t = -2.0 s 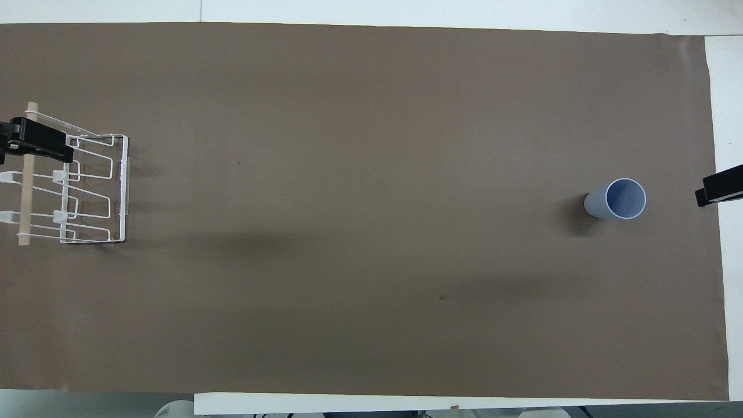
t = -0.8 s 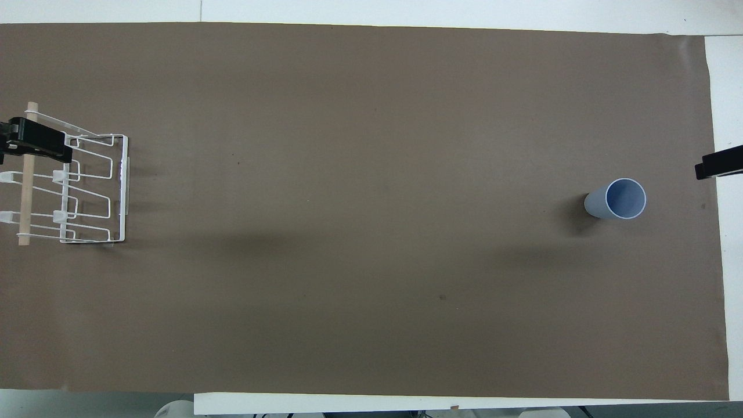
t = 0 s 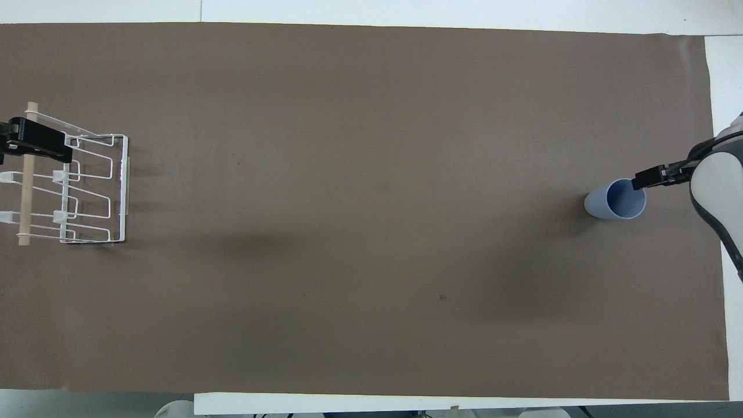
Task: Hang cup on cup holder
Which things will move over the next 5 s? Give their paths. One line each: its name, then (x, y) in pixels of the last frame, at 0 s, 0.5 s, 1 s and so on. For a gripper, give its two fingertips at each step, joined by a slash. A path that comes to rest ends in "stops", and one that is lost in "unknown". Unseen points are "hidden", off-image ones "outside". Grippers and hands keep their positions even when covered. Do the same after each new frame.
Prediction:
blue plastic cup: (616, 200) (616, 200) (615, 203) (597, 191) (528, 177) (410, 175) (336, 176) (312, 180) stops
robot's left gripper: (63, 155)/outside (63, 155)/outside (63, 155)/outside (82, 169)/(20, 178) (142, 148)/(97, 190) (204, 117)/(184, 177) (260, 125)/(250, 185) (227, 125)/(225, 186) (259, 127)/(258, 190) (315, 148)/(314, 209) (326, 155)/(326, 212)
robot's right gripper: (677, 177)/(636, 183) (655, 191)/(624, 197) (636, 199)/(626, 201) (638, 194)/(636, 195) (537, 170)/(535, 171) (429, 188)/(427, 187) (355, 189)/(353, 187) (332, 198)/(330, 197) stops

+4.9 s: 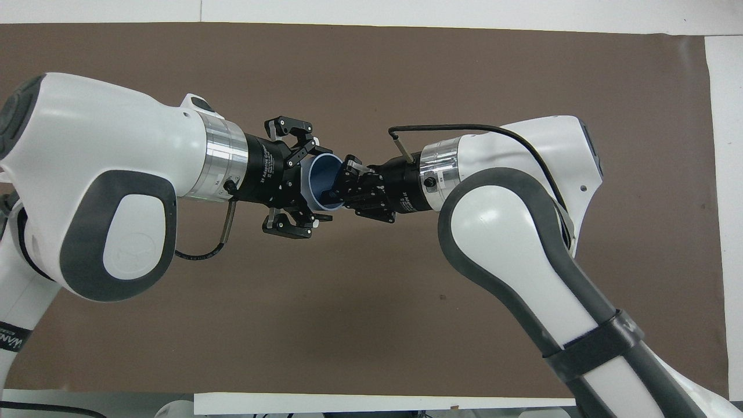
blue plastic cup: (308, 183) (311, 181) (314, 179) (301, 180) (169, 137) (51, 100) (29, 98) (35, 107) (37, 115) (45, 118) (65, 123)
robot's left gripper: (324, 153)/(324, 212) (327, 156)/(327, 206) (328, 157)/(328, 207) (308, 156)/(304, 204) (200, 149)/(181, 191) (83, 99)/(57, 139) (45, 89)/(26, 129) (45, 96)/(28, 136) (49, 110)/(32, 147) (56, 114)/(39, 150) (74, 110)/(52, 150)
robot's right gripper: (328, 201)/(327, 199) (330, 200)/(328, 199) (354, 198)/(332, 175) (514, 174)/(484, 147) (636, 170)/(583, 160) outside/(675, 172) outside/(701, 185) outside/(690, 186) outside/(683, 187) outside/(684, 190) outside/(686, 198)

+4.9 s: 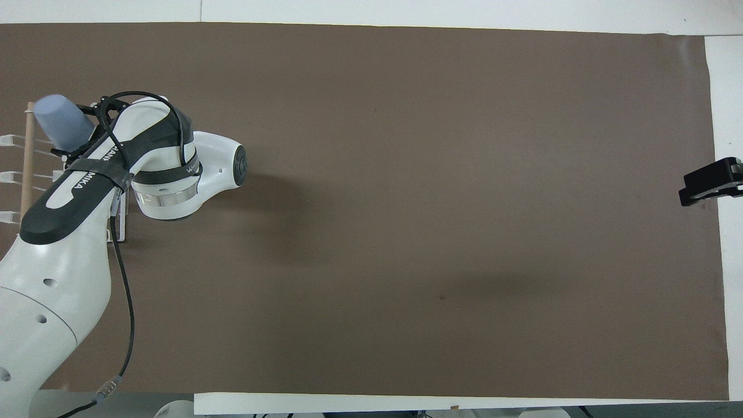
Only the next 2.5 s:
blue plastic cup: (65, 123) hidden hidden hidden (81, 145) (81, 145)
robot's left gripper: (72, 110)/(51, 150) (72, 105)/(51, 146) (46, 82)/(26, 128) outside outside (41, 154)/outside

